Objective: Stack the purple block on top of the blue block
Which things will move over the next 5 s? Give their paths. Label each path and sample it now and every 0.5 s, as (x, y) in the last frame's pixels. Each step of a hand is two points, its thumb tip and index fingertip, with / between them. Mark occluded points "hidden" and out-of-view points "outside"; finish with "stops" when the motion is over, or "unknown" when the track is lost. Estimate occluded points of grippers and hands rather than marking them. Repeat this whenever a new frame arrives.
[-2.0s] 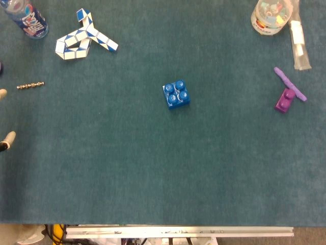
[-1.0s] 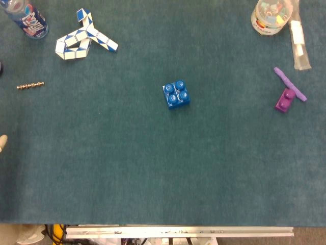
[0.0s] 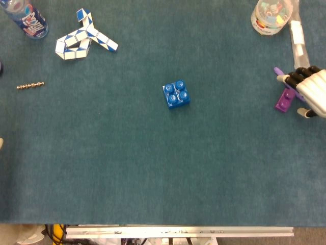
purple block: (285, 100) (285, 100) (281, 98) (275, 96) (275, 96) (273, 95) (261, 91) (232, 88) (209, 93) (194, 96) (185, 96)
right robot hand: (299, 110)/(279, 78) (293, 110)/(271, 80) (282, 106)/(262, 79) (276, 103)/(260, 79) (276, 104)/(263, 85) (274, 102)/(264, 87) (263, 98)/(252, 84) (234, 95)/(222, 82) (212, 100)/(198, 88) (196, 103)/(184, 91) (187, 103)/(175, 90)

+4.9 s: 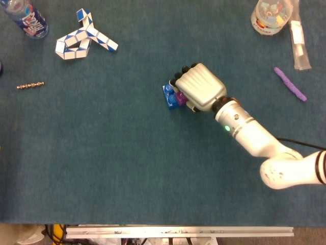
purple block: (186, 96) (180, 96) (178, 98) stops
right robot hand: (188, 103)/(176, 90) (181, 103)/(170, 90) (179, 105)/(167, 91) (179, 105)/(167, 91) (179, 104)/(165, 88) (179, 103)/(161, 82) (180, 106)/(156, 77) (177, 120)/(154, 81) (171, 124)/(152, 81) (166, 125)/(150, 80) (166, 123)/(150, 79)

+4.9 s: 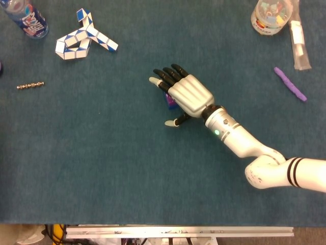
right robot hand: (166, 123)/(150, 79) (168, 124)/(150, 79) (168, 124)/(150, 80) (168, 122)/(152, 79) (170, 125)/(152, 80) (173, 125)/(154, 81) (173, 123)/(155, 79) (174, 120)/(157, 76) (173, 118)/(158, 73) (196, 104)/(177, 57) (262, 94)/(248, 42)

